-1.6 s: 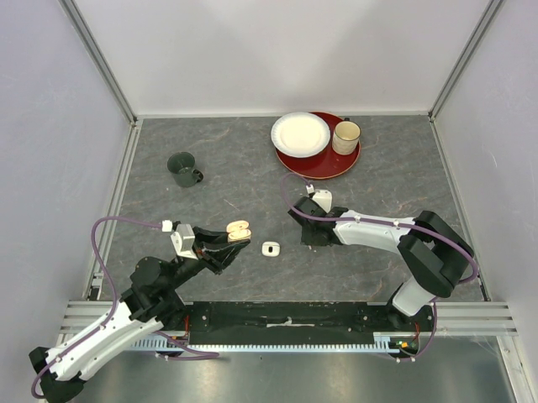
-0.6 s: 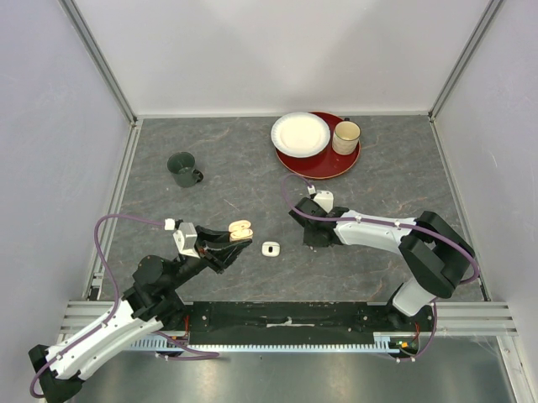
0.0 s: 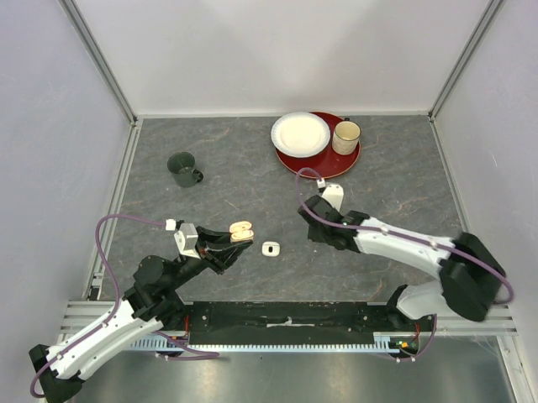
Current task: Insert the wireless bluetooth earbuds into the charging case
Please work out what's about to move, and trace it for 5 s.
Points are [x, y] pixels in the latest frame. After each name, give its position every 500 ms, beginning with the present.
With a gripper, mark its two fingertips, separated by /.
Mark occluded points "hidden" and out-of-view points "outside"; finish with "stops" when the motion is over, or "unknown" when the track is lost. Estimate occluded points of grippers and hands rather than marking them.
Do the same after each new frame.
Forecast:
beige charging case: [241, 232] [244, 229] [246, 226] [249, 223] [249, 224] stops
small beige earbud: hidden hidden hidden [277, 212] [264, 218] [251, 224] [245, 227] [246, 228] [246, 229] stops
robot's left gripper: [249, 234]/[251, 239] [251, 233]/[253, 238] [252, 231]/[255, 236] [256, 225]/[259, 230] [259, 227]/[262, 232] stops
robot's right gripper: [315, 231]/[315, 231] [313, 200]/[313, 200] [302, 196]/[302, 196] [279, 211]/[279, 211] [262, 214]/[262, 214] [247, 223]/[247, 223] [247, 221]/[247, 221] [247, 222]/[247, 222] [248, 225]/[248, 225] [250, 228]/[251, 227] [249, 231]/[256, 227]

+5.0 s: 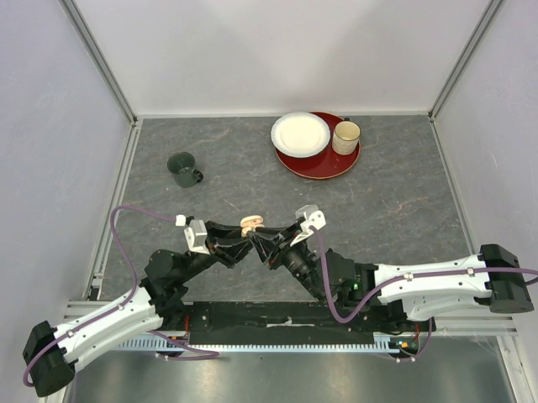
beige charging case: [252, 226] [252, 226] [254, 228] [260, 233] [261, 234] [262, 235] [257, 232] [256, 224] [256, 217] [270, 213] [281, 215]
robot's left gripper: [260, 228]/[263, 234] [260, 227]/[262, 233] [260, 229]/[263, 235] [268, 236]/[270, 242] [271, 239]/[272, 245] [269, 236]/[271, 242] [262, 230]/[265, 235] [262, 227]/[265, 231] [262, 223]/[265, 224] [275, 216]/[278, 216] [284, 218]/[287, 217]
robot's right gripper: [249, 231]/[255, 227] [259, 222]/[277, 213] [279, 192]/[307, 186] [261, 214]/[282, 203] [258, 219]/[279, 209] [257, 218]/[278, 209] [253, 221]/[274, 211] [261, 214]/[284, 209] [303, 199]/[328, 204] [308, 209]/[333, 216] [316, 213]/[340, 220]

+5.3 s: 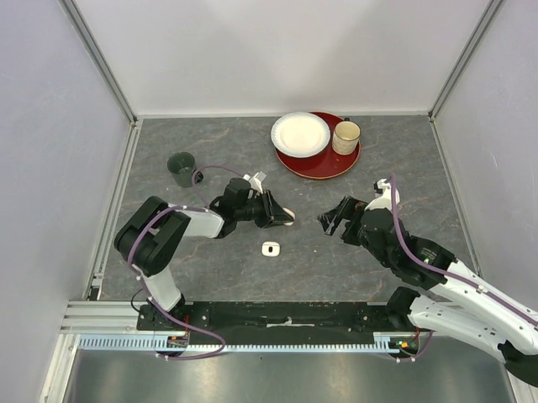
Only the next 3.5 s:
robot's left gripper: [290, 221]/[293, 219] [292, 227]/[295, 225] [293, 226]/[296, 224] [287, 227]/[294, 223] [274, 227]/[284, 223] [242, 216]/[263, 212] [200, 213]/[222, 206] [194, 210]/[215, 200]
robot's right gripper: [320, 216]/[345, 223] [322, 219]/[347, 226] [321, 220]/[346, 227] [320, 221]/[346, 227] [319, 223]/[345, 228] [316, 224]/[344, 228] [350, 204]/[374, 215] [373, 204]/[400, 214]

